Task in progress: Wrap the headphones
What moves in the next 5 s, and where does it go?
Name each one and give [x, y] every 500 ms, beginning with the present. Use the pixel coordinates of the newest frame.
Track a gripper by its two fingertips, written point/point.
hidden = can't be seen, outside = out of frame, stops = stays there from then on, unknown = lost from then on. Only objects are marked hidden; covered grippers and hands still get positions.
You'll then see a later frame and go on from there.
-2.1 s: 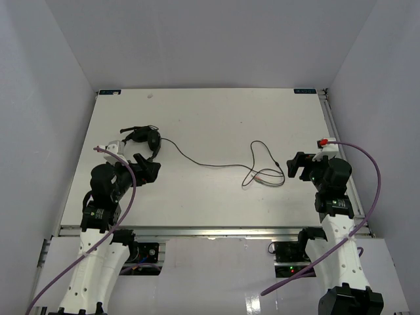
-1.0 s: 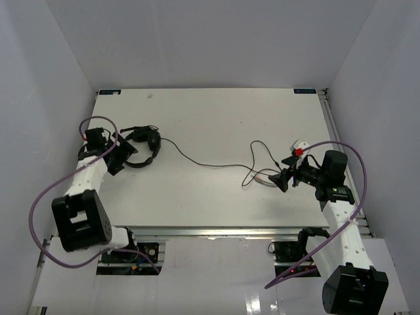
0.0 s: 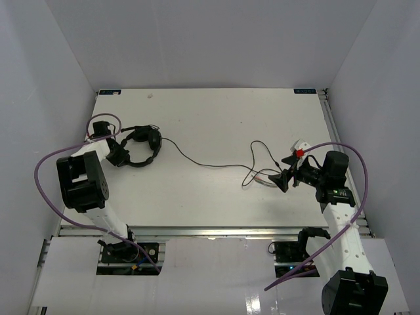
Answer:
black headphones: [142, 144] [161, 147] [209, 146] [261, 158] [273, 153] [272, 137] [252, 116] [230, 115] [217, 101] [227, 100] [224, 103]
black headphone cable: [244, 164] [245, 165] [247, 166] [252, 170] [259, 168] [261, 163] [257, 157] [254, 158] stops
robot's left gripper: [127, 163]/[129, 161] [132, 158]/[134, 157] [182, 152]/[184, 152] [229, 158]/[231, 159] [240, 150]/[242, 150] [236, 136]/[238, 137] [213, 119]/[215, 119] [192, 123]/[194, 122] [183, 113]/[185, 112] [197, 112]/[198, 111] [194, 115]/[196, 114]
robot's right gripper: [269, 176]/[281, 160] [266, 181]/[277, 164] [266, 173]/[274, 151] [262, 167]/[269, 147] [244, 179]/[244, 161] [234, 191]/[230, 174] [229, 193]/[228, 189] [236, 186]/[236, 186] [262, 168]/[262, 168] [257, 173]/[257, 173] [252, 165]/[252, 165]

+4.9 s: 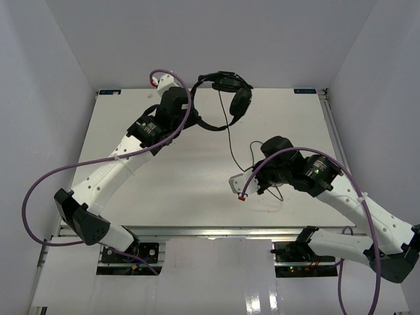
black headphones: [224, 100] [226, 114] [229, 126] [237, 123] [242, 119] [244, 118] [243, 123] [240, 133] [241, 146] [243, 160] [240, 166]
black headphone cable: [250, 159] [253, 160] [255, 160] [256, 163] [255, 165] [253, 165] [254, 165] [257, 164] [258, 169] [261, 176] [257, 175]
robot's left gripper: [195, 113]/[196, 112] [198, 131]/[199, 130] [201, 142]/[203, 142] [209, 134]/[211, 133] [214, 129]/[216, 128] [218, 130]/[219, 129] [216, 133]/[217, 132] [213, 143]/[214, 143] [213, 152]/[215, 152] [217, 162]/[219, 162] [212, 166]/[214, 166]
robot's right gripper: [252, 170]/[252, 170] [252, 145]/[252, 145] [249, 137]/[249, 137] [252, 162]/[252, 162] [254, 170]/[254, 170] [256, 176]/[256, 176] [253, 170]/[253, 170] [248, 149]/[248, 149] [248, 140]/[248, 139] [251, 136]/[251, 134] [253, 134]/[254, 131]

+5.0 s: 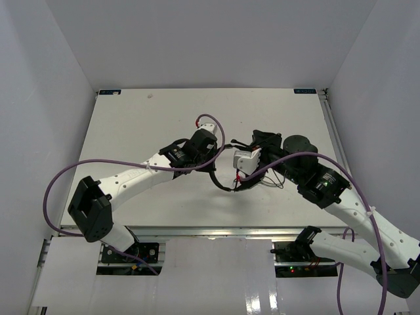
black headphones: [240, 166] [239, 179] [238, 187] [240, 192] [241, 192] [240, 190] [241, 184] [244, 177] [247, 169] [253, 151] [247, 129]
black headphone cable: [257, 175] [253, 176] [250, 174] [248, 175] [249, 173] [249, 173] [249, 174] [249, 174] [250, 173] [251, 163] [248, 150]
robot's left gripper: [212, 166]/[214, 166] [213, 173]/[215, 174] [213, 178]/[214, 179] [216, 183]/[217, 183] [217, 183]/[219, 184] [212, 180]/[214, 181] [214, 171]/[216, 172] [215, 167]/[216, 168] [218, 161]/[219, 161] [221, 144]/[223, 144] [211, 130]/[213, 130]
robot's right gripper: [253, 134]/[254, 131] [249, 135]/[250, 131] [248, 129]/[249, 126] [241, 127]/[241, 126] [244, 133]/[244, 133] [250, 135]/[251, 135] [246, 149]/[246, 149] [240, 161]/[241, 155] [235, 166]/[237, 156] [233, 171]/[233, 166] [234, 177]/[234, 176]

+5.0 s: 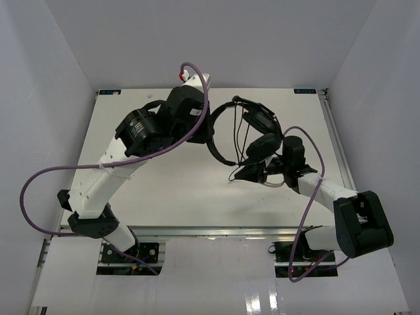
black headphones: [248, 131] [235, 99] [231, 90] [228, 99] [224, 115] [224, 131] [230, 147] [239, 163] [236, 173] [227, 165] [220, 161]
black headphone cable: [249, 151] [241, 138] [238, 133] [240, 136] [240, 141] [240, 148] [244, 157] [248, 165] [248, 174] [244, 171] [242, 169]
robot's left gripper: [211, 131]/[213, 131] [196, 106]/[198, 106] [195, 100]/[197, 99] [193, 109]/[195, 108] [192, 121]/[194, 121] [195, 138]/[197, 138] [205, 149]/[206, 149] [212, 159]/[214, 160] [209, 166]/[210, 167] [196, 163]/[198, 163] [188, 159]/[190, 160]
robot's right gripper: [234, 177]/[234, 175] [233, 188]/[233, 188] [235, 188]/[235, 188] [241, 164]/[241, 164] [246, 152]/[246, 152] [245, 134]/[245, 134] [244, 126]/[244, 124] [243, 125]/[244, 122] [241, 130]/[241, 127] [241, 134]/[241, 134] [247, 142]/[247, 142]

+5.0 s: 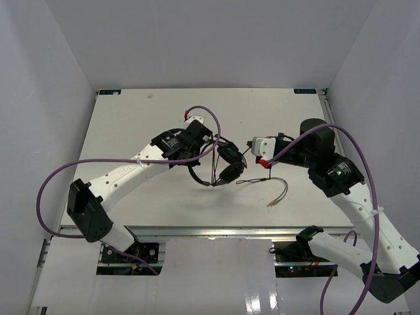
black headphones: [220, 160] [228, 170] [234, 178] [235, 179] [238, 177] [244, 171] [249, 148] [243, 120] [224, 93] [208, 87] [201, 92]
black headphone cable: [241, 169] [243, 172] [244, 174] [245, 174] [247, 177] [248, 176] [250, 160] [244, 144] [233, 130] [224, 127] [219, 130]
robot's left gripper: [189, 159]/[190, 160] [197, 165]/[198, 165] [209, 169]/[210, 170] [210, 167]/[211, 168] [212, 166]/[213, 167] [216, 158]/[218, 159] [218, 141]/[220, 142] [208, 116]/[210, 116] [191, 102]/[192, 101] [174, 100]/[175, 99] [166, 105]/[168, 104]
robot's right gripper: [247, 142]/[247, 142] [240, 132]/[240, 132] [234, 129]/[234, 129] [240, 131]/[240, 131] [243, 141]/[243, 140] [235, 160]/[235, 157] [229, 169]/[228, 165] [227, 176]/[226, 173] [226, 184]/[225, 182] [229, 178]/[229, 178] [239, 172]/[239, 172]

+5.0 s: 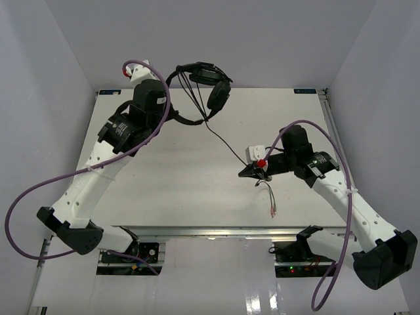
black headphones: [201, 91] [202, 110] [208, 142] [212, 136] [219, 130] [223, 123] [224, 123] [225, 123] [223, 123] [220, 129] [219, 143]
black headphone cable: [220, 130] [219, 137] [226, 151] [223, 151] [229, 152] [229, 148] [230, 148] [229, 149] [228, 149] [228, 151] [226, 156]
robot's left gripper: [168, 104]/[170, 103] [169, 115]/[171, 114] [178, 147]/[180, 147] [182, 147]/[184, 146] [193, 138]/[195, 138] [196, 134]/[198, 134] [197, 134]/[198, 133] [200, 135]/[201, 134] [197, 134]/[198, 133] [194, 135]/[195, 135] [191, 147]/[192, 147]
robot's right gripper: [238, 175]/[238, 175] [242, 162]/[242, 162] [243, 143]/[243, 143] [239, 153]/[239, 153] [239, 168]/[239, 168] [241, 178]/[241, 178] [240, 178]/[239, 177] [240, 180]/[240, 180] [241, 178]/[241, 177] [238, 167]/[238, 166] [235, 146]/[235, 145]

